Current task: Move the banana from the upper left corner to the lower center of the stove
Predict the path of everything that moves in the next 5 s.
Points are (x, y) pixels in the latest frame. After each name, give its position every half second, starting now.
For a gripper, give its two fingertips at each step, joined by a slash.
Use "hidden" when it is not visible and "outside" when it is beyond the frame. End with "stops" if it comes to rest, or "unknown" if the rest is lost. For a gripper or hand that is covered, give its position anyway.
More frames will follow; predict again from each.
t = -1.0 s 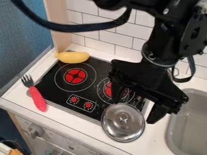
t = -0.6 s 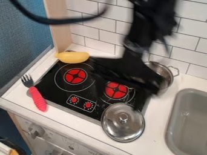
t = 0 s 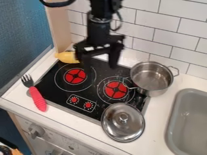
yellow banana: (72, 57) (72, 57) (72, 57) (72, 57) (73, 57) (74, 55) (72, 58) (74, 80) (77, 102) (73, 103) (75, 103)
black robot gripper: (88, 72)/(113, 67) (76, 60)/(91, 47) (69, 55)/(79, 43) (70, 61)/(78, 50) (72, 67)/(79, 54) (71, 64)/(77, 53) (67, 67)/(74, 55) (67, 89)/(76, 76) (68, 110)/(78, 96) (63, 112)/(75, 96) (58, 109)/(81, 96)

